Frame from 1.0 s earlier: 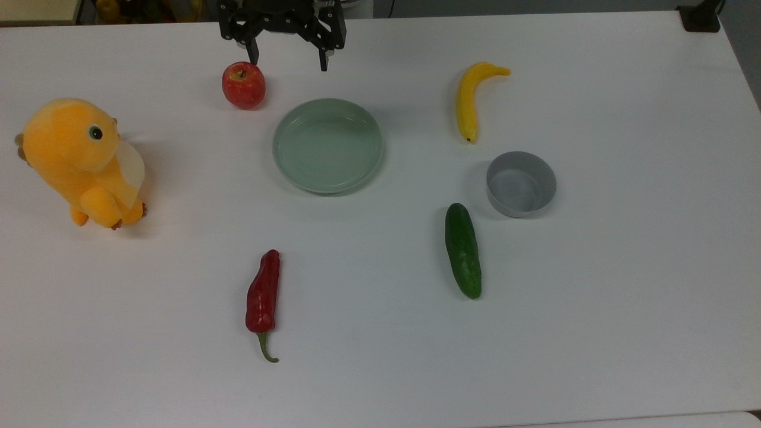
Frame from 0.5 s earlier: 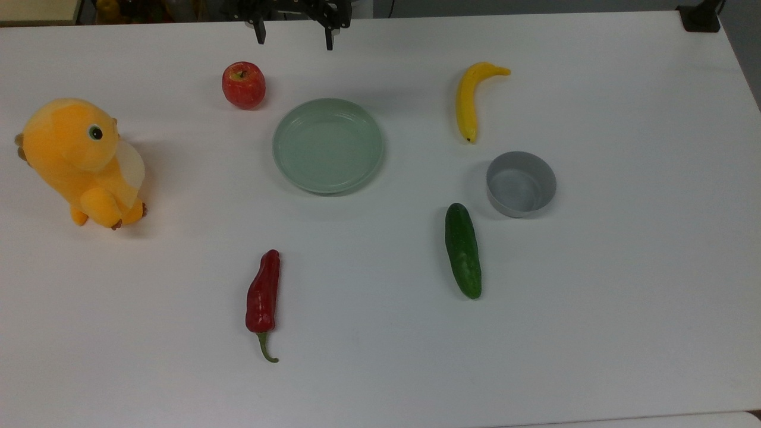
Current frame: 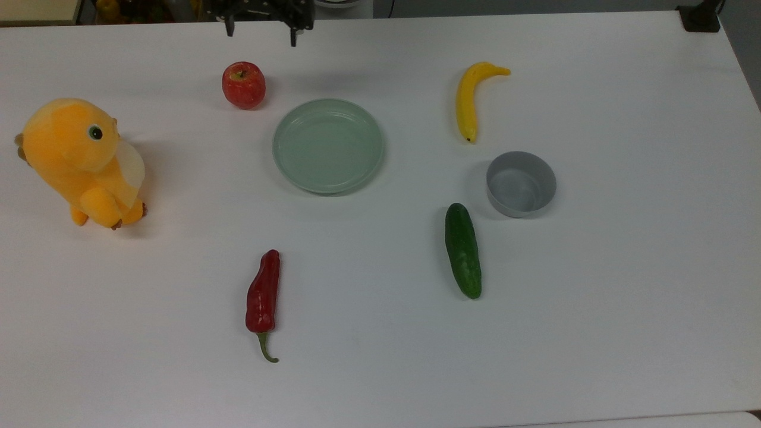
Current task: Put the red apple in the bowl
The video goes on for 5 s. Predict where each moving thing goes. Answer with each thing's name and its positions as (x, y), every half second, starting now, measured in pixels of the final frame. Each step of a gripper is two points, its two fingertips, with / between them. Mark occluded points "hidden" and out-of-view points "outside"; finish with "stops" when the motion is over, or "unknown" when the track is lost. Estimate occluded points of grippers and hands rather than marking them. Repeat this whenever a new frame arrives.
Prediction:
red apple: (244, 86) (244, 86) (244, 86) (244, 86) (244, 86) (244, 86) (248, 87) (242, 90) (256, 100) (355, 126) (454, 140)
gripper: (232, 36)/(289, 45) (198, 25)/(251, 35) (189, 38)/(238, 48) (206, 56)/(255, 63) (219, 64)/(266, 70) (222, 80)/(269, 86) (229, 86)/(265, 90) (223, 89)/(260, 94) (233, 96)/(273, 104) (334, 122)/(377, 127) (438, 137)/(481, 137)

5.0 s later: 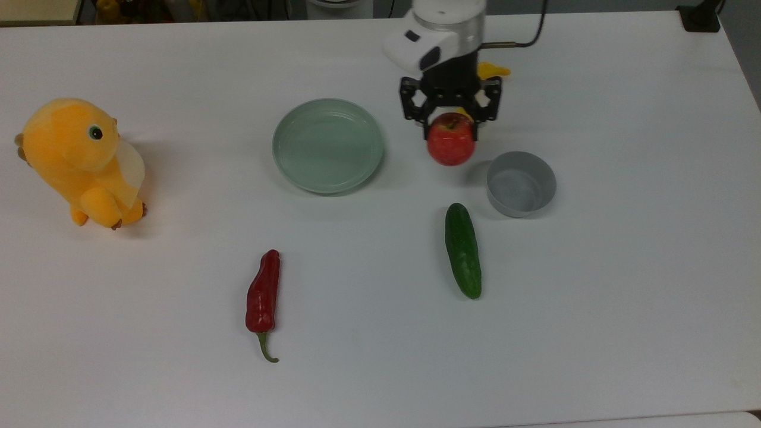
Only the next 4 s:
red apple: (451, 139) (498, 153) (518, 177) stops
gripper: (432, 136)/(475, 137) (478, 152)/(519, 149) (498, 176)/(539, 171) (506, 170)/(557, 163) (507, 167)/(562, 160) (436, 127)/(493, 132) (328, 75)/(389, 87) (282, 47)/(344, 57) (282, 49)/(343, 58)

